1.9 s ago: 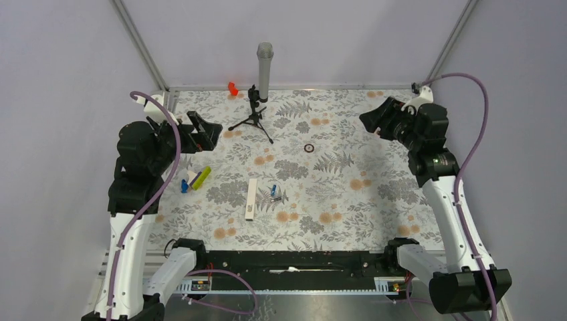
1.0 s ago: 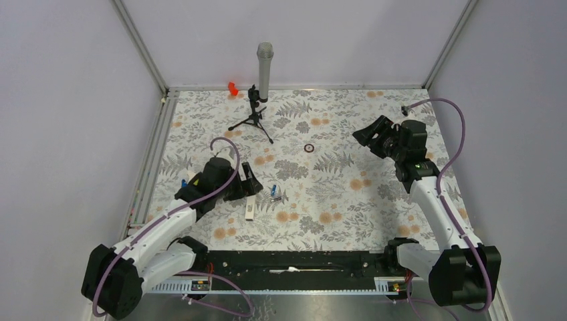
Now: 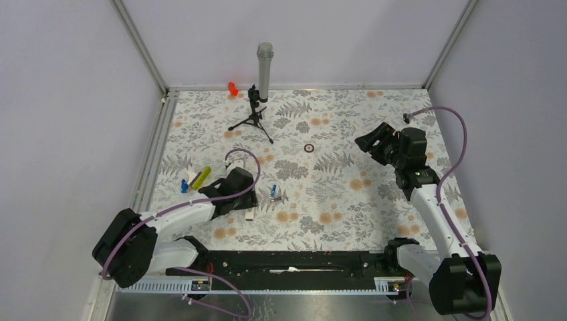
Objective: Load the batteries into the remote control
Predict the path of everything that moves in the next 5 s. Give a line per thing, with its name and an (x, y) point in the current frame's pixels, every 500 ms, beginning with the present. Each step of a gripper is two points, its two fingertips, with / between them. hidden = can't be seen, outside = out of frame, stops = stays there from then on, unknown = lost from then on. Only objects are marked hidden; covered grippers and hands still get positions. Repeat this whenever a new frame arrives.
white remote control: (251, 199) (256, 179) (280, 171) (288, 178) (289, 185) (288, 182) (287, 173) (286, 163) (286, 143) (285, 123) (285, 118)
white battery cover: (251, 199) (256, 179) (280, 171) (288, 178) (289, 185) (288, 182) (287, 173) (286, 163) (287, 143) (286, 123) (286, 118)
robot's left gripper: (244, 202)/(255, 200) (249, 190)/(256, 190) (283, 168)/(288, 169) (288, 179)/(289, 182) (291, 187)/(291, 190) (289, 170)/(295, 182) (278, 150)/(292, 164) (268, 151)/(285, 160) (272, 137)/(277, 137) (273, 120)/(270, 122) (277, 119)/(275, 121)
robot's right gripper: (356, 139)/(368, 147) (356, 140)/(368, 148) (319, 147)/(328, 144) (295, 171)/(297, 157) (296, 176)/(295, 170) (293, 166)/(294, 162) (290, 153)/(294, 156) (295, 152)/(299, 152) (301, 123)/(303, 121) (305, 112)/(305, 109) (306, 111)/(305, 108)

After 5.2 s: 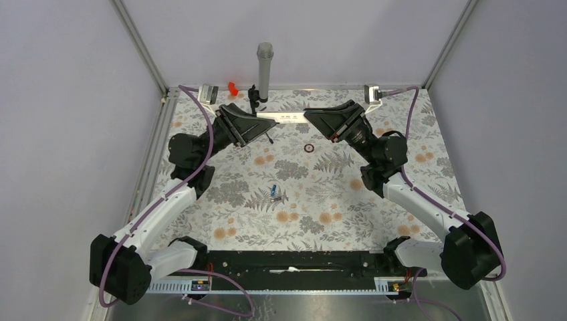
white remote control: (285, 118) (285, 117) (284, 120) (282, 132) (285, 136) (284, 137) (280, 134) (276, 132) (274, 135) stops
white battery cover: (286, 118) (286, 117) (285, 120) (283, 131) (286, 135) (285, 137) (280, 133) (276, 131) (275, 133) stops
robot's left gripper: (277, 118)/(275, 120) (277, 117)/(275, 118) (278, 117)/(277, 118) (276, 130)/(278, 137) (273, 131)/(274, 141) (270, 132)/(271, 141) (262, 126)/(263, 134) (260, 125)/(261, 133) (259, 128)/(260, 136) stops
robot's right gripper: (305, 111)/(304, 108) (305, 111)/(304, 109) (304, 111)/(304, 109) (294, 126)/(296, 129) (295, 131)/(291, 137) (296, 132)/(293, 135) (297, 130)/(293, 135) (294, 129)/(294, 135) (297, 132)/(297, 135) stops

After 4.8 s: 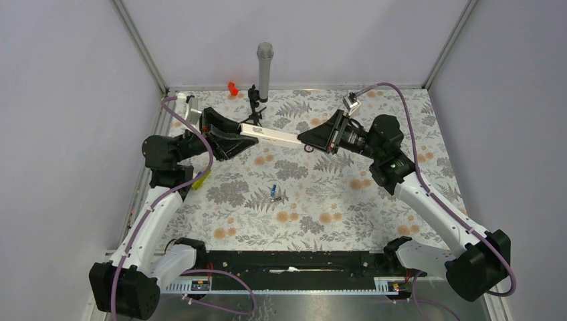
white remote control: (271, 137) (268, 135) (268, 134) (266, 133) (264, 134) (262, 146) (254, 153) (244, 156) (242, 151) (262, 147) (266, 165)
white battery cover: (272, 135) (271, 129) (271, 130) (271, 130) (273, 130) (281, 147) (287, 159) (282, 167) (277, 168) stops
robot's left gripper: (256, 129)/(257, 137) (255, 129)/(257, 136) (255, 128)/(257, 135) (254, 127)/(256, 133) (252, 128)/(255, 133) (249, 145)/(253, 147) (244, 151)/(249, 151) (235, 156)/(241, 155) (234, 150)/(240, 149) (252, 143)/(256, 146) (265, 161)/(267, 166)
robot's right gripper: (298, 135)/(299, 137) (302, 128)/(302, 128) (300, 130)/(300, 131) (302, 127)/(302, 127) (303, 125)/(303, 125) (308, 142)/(308, 142) (309, 164)/(309, 164) (312, 167)/(312, 167) (316, 160)/(319, 165) (307, 150)/(318, 148) (288, 176)/(293, 160)

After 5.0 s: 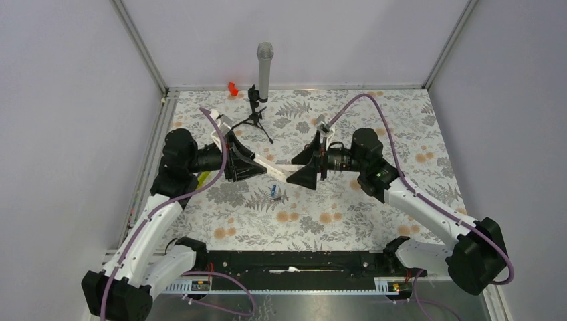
white remote control: (267, 167) (267, 164) (267, 155) (267, 141) (267, 142) (256, 144) (223, 145) (215, 149) (213, 151) (219, 151) (258, 155)
robot's left gripper: (265, 162)/(267, 168) (265, 168)/(265, 175) (253, 135)/(264, 137) (260, 136)/(267, 132) (265, 134)/(268, 133) (254, 133)/(258, 131) (217, 137)/(222, 135) (209, 141)/(215, 139) (205, 142)/(211, 141) (213, 143)/(219, 142) (257, 144)/(260, 145)
robot's right gripper: (286, 179)/(291, 162) (282, 189)/(282, 182) (277, 164)/(280, 158) (270, 154)/(276, 150) (269, 156)/(275, 152) (270, 166)/(285, 157) (280, 187)/(289, 186) (266, 188)/(277, 186) (274, 188)/(278, 188) (278, 185)/(280, 185) (300, 154)/(301, 154)

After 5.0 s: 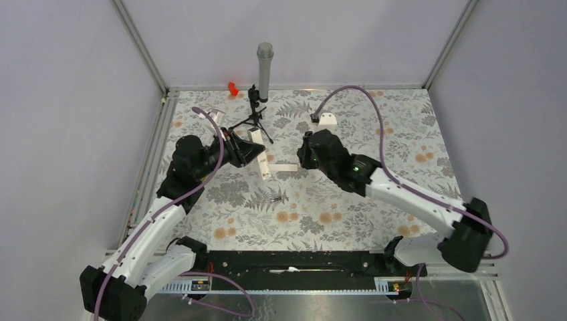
white remote control: (261, 155) (268, 151) (274, 147) (275, 148) (274, 147) (274, 147) (273, 147) (272, 146) (270, 142) stops
robot's left gripper: (260, 144)/(264, 145) (272, 140)/(274, 140) (275, 136)/(276, 135) (275, 139)/(276, 137) (275, 138)/(275, 136) (274, 138)/(274, 135) (273, 137)/(273, 135) (272, 137)/(273, 135) (269, 132)/(269, 130) (267, 128)/(267, 127) (267, 127)/(268, 126)
robot's right gripper: (299, 152)/(301, 152) (285, 151)/(286, 150) (280, 153)/(281, 152) (276, 151)/(277, 151) (276, 151)/(277, 151) (276, 154)/(277, 153) (275, 155)/(280, 152) (273, 148)/(291, 142) (279, 148)/(297, 156) (271, 141)/(282, 153) (268, 140)/(277, 151)

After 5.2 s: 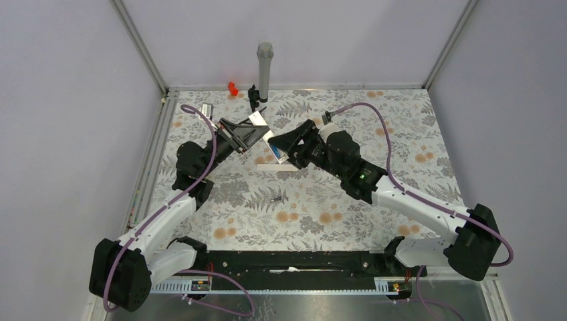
white remote control: (269, 137) (268, 136) (268, 134) (247, 143) (241, 147) (236, 152) (235, 153) (231, 153) (228, 154) (225, 153) (223, 153)
blue battery: (276, 151) (276, 149) (276, 148) (254, 154) (248, 159) (242, 165) (241, 166) (237, 166) (235, 167) stops
dark battery: (276, 199) (276, 199) (276, 199) (276, 199) (276, 199) (276, 199) (276, 199) (276, 199) (276, 197) (276, 192) (276, 187)
robot's left gripper: (268, 127)/(268, 126) (268, 125)/(268, 124) (267, 123)/(266, 121) (244, 135)/(246, 133) (226, 143)/(230, 141) (229, 144)/(233, 144) (230, 145)/(234, 144) (226, 145)/(230, 144) (224, 145)/(228, 144) (223, 145)/(227, 144) (218, 144)/(223, 143)
robot's right gripper: (269, 139)/(276, 149) (270, 140)/(276, 147) (269, 141)/(281, 152) (281, 162)/(297, 161) (276, 187)/(291, 190) (274, 193)/(287, 199) (272, 195)/(283, 201) (269, 196)/(278, 201) (272, 193)/(278, 196) (273, 186)/(278, 188) (274, 186)/(274, 186)

